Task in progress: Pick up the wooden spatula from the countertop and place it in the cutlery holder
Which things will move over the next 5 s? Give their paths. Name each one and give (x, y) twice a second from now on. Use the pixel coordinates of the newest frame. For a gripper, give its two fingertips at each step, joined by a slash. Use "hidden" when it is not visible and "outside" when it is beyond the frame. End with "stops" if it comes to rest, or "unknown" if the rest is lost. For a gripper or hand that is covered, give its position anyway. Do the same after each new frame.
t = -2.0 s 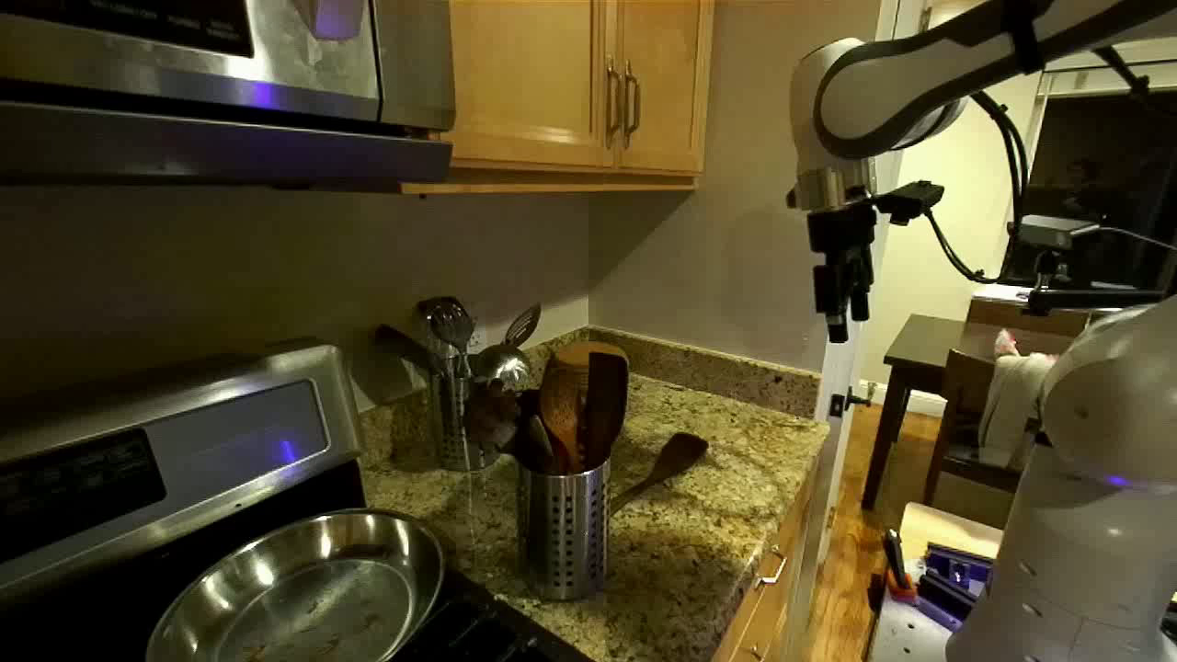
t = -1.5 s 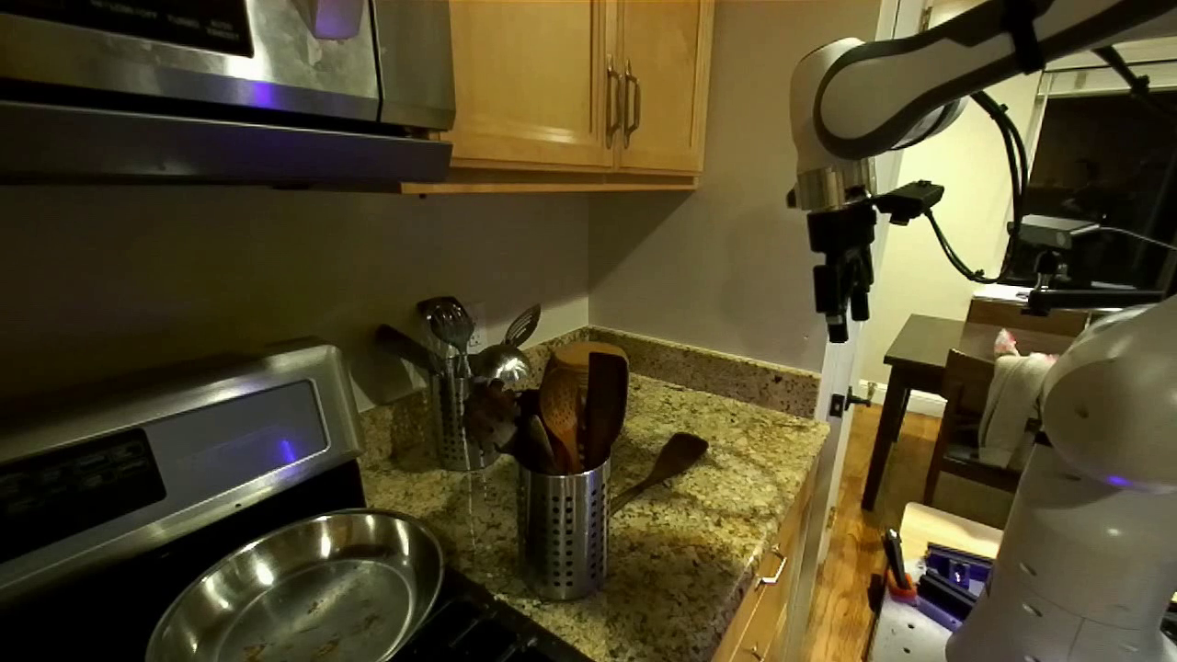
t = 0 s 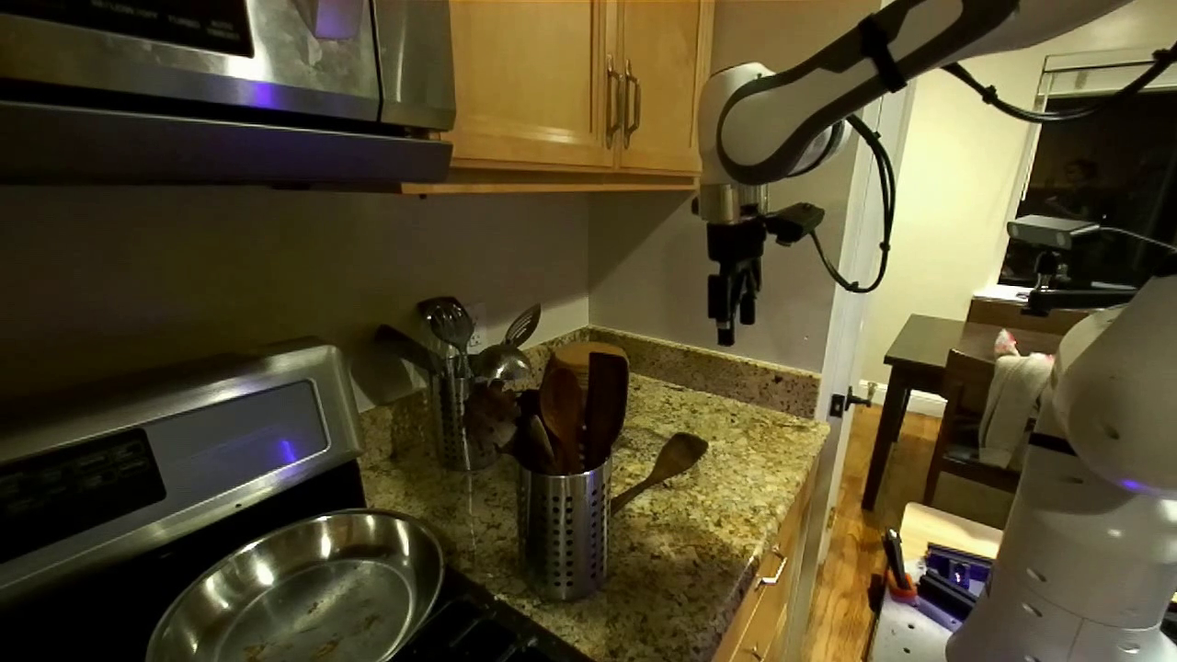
black robot gripper: (726, 344)/(747, 324) (726, 354)/(748, 338) (726, 365)/(750, 353) (730, 377)/(754, 364) (729, 380)/(753, 368) (722, 388)/(745, 377) (709, 408)/(731, 397) (700, 428)/(719, 417) (697, 437)/(714, 427) stops

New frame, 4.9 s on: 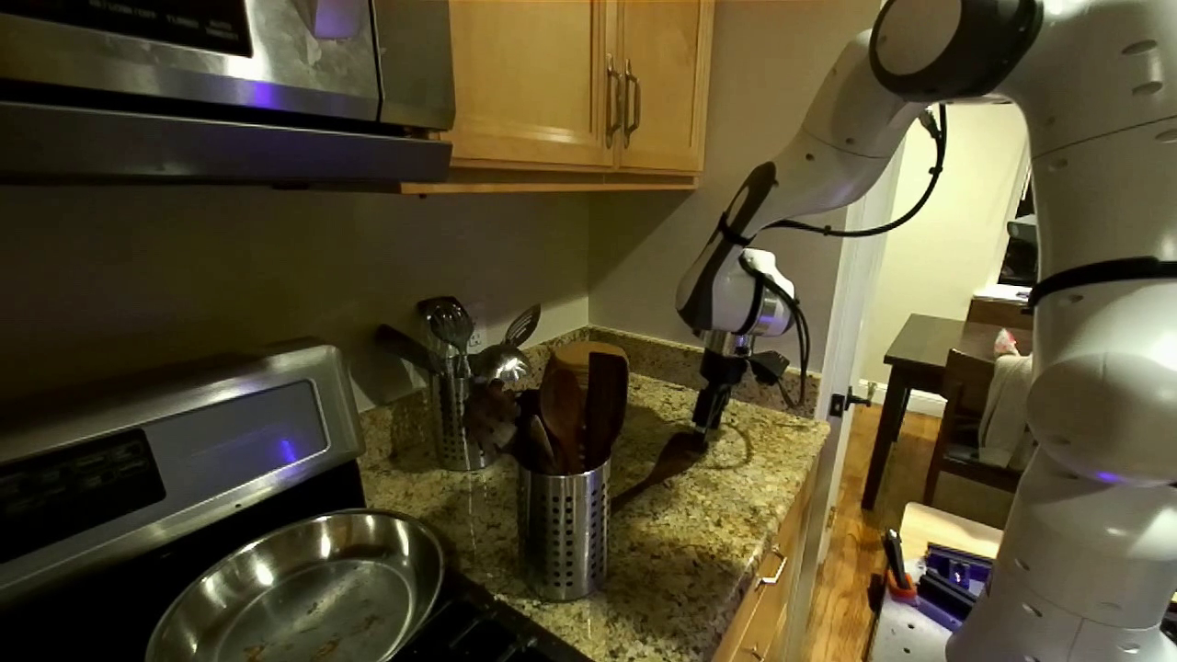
black robot gripper: (697, 441)/(710, 428) (695, 444)/(708, 429) (686, 451)/(699, 436) (686, 450)/(697, 436) (689, 444)/(697, 434) (693, 445)/(698, 436) (690, 435)/(694, 428) (691, 434)/(697, 427) (693, 440)/(699, 433) (690, 443)/(694, 435) (686, 447)/(689, 439)

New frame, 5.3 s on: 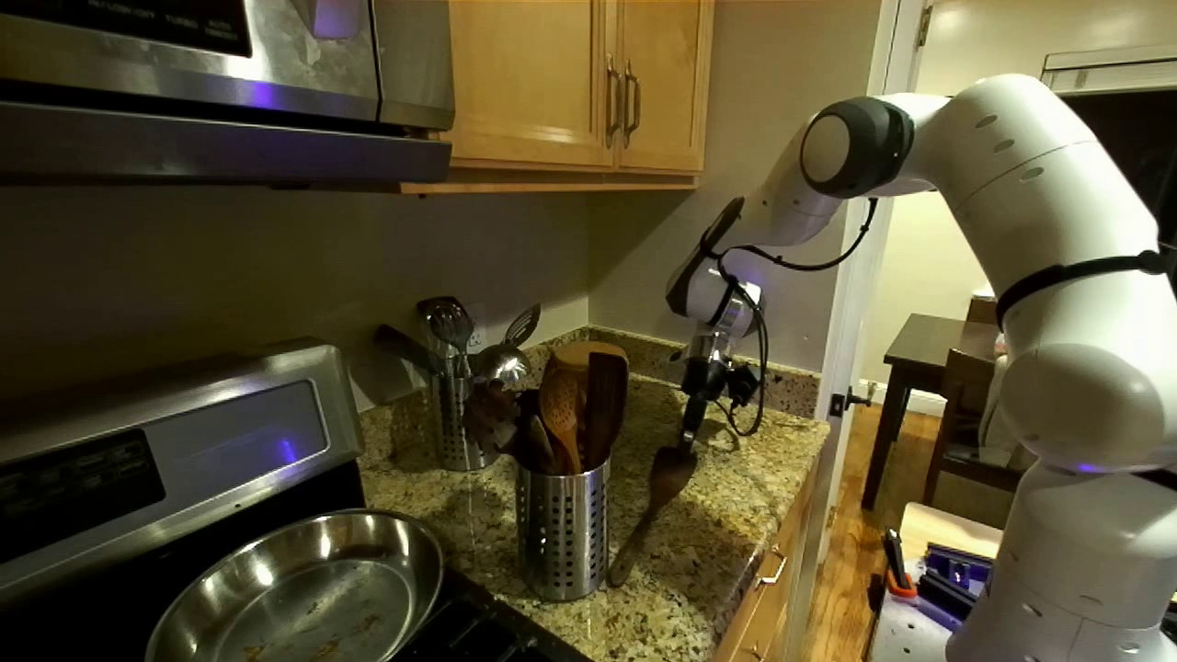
wooden spatula: (657, 502) (658, 496) (662, 492) (664, 491) (664, 491) (664, 491) (664, 491) (664, 491) (664, 492) (667, 486) (675, 465)
black robot gripper: (684, 451)/(686, 443) (689, 443)/(691, 436) (693, 442)/(695, 435) (694, 443)/(696, 436) (691, 443)/(692, 436) (687, 443)/(689, 436) (688, 443)/(690, 436) (692, 444)/(694, 438) (695, 445)/(697, 440) (698, 438)/(699, 432) (706, 416)/(706, 411)

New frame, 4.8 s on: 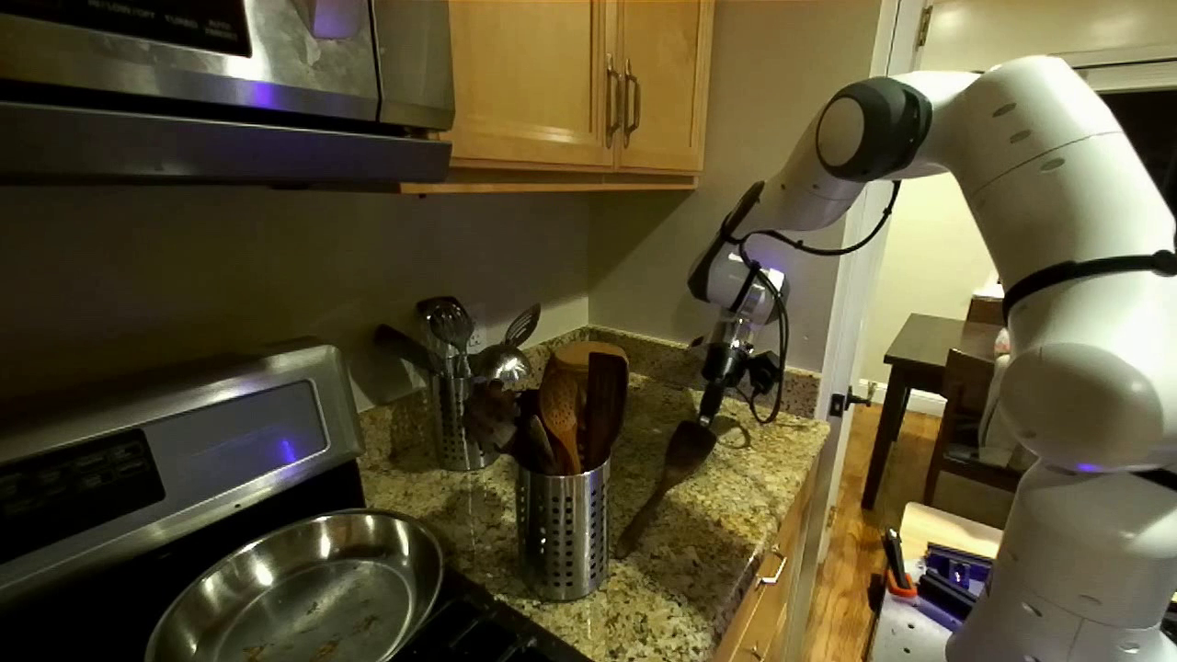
wooden spatula: (671, 478) (681, 446) (690, 414) (698, 378) (704, 375) (701, 377) (699, 359) (699, 357) (700, 347) (701, 311) (685, 268)
black robot gripper: (703, 428)/(703, 423) (712, 397)/(710, 393) (722, 366)/(718, 363) (726, 325)/(723, 321) (725, 316)/(721, 313) (719, 316)/(716, 313) (722, 302)/(717, 298) (723, 300)/(717, 296) (721, 289)/(716, 285) (721, 250)/(715, 247) (711, 205)/(706, 201)

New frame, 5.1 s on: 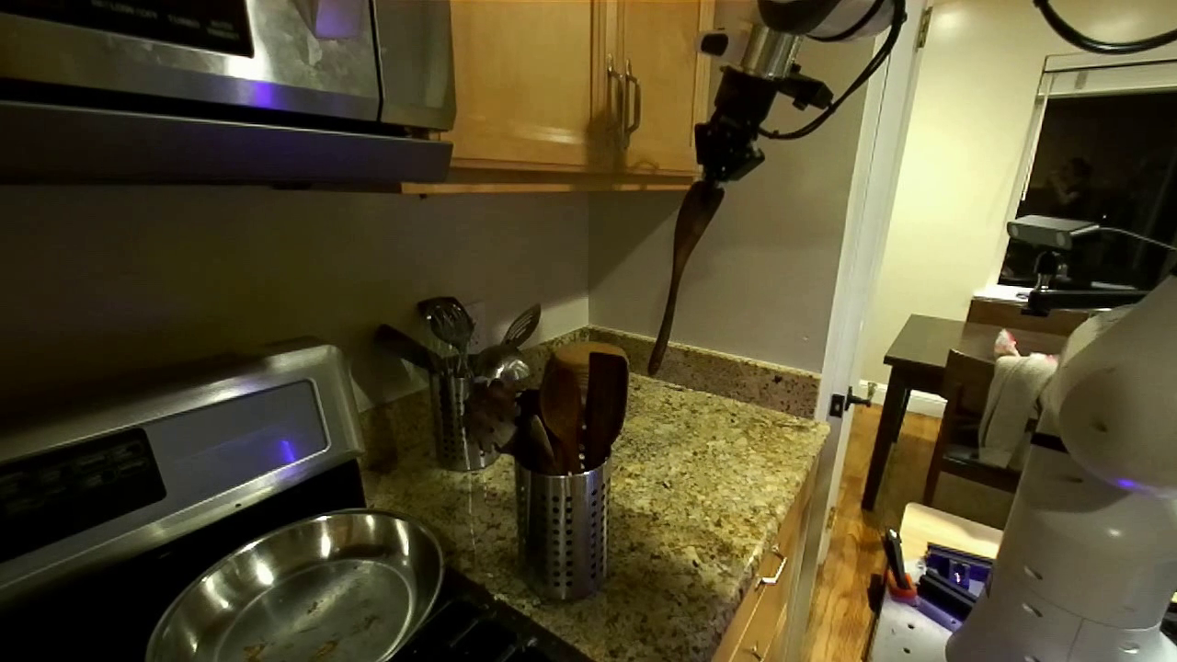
wooden spatula: (682, 263) (667, 225) (660, 217) (641, 198) (624, 176) (613, 191) (616, 239) (600, 293) (582, 338) (567, 379) (554, 417)
perforated steel cutlery holder: (563, 524) (563, 524) (563, 524) (563, 524) (563, 524) (563, 524) (563, 524) (563, 524) (556, 521) (546, 515) (538, 511)
black robot gripper: (710, 199)/(704, 195) (700, 156)/(694, 152) (695, 147)/(689, 143) (680, 122)/(675, 118) (666, 87)/(660, 84) (655, 96)/(648, 92) (651, 138)/(644, 134) (631, 179)/(622, 175) (608, 223)/(599, 219) (587, 270)/(578, 267) (571, 315)/(561, 311)

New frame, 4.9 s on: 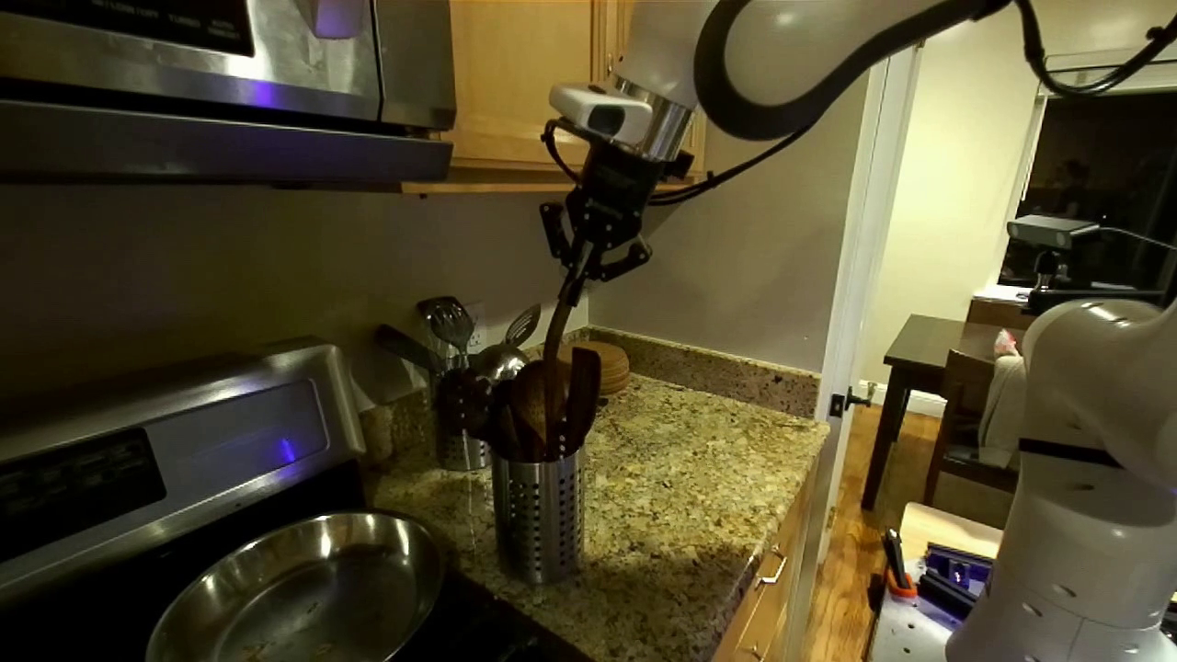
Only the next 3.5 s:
wooden spatula: (555, 408) (550, 439) (550, 451) stops
black robot gripper: (572, 305)/(563, 302) (572, 337)/(557, 331) (615, 316)/(564, 293) (698, 248)/(613, 220) (715, 237)/(630, 211) (725, 232)/(638, 206) stops

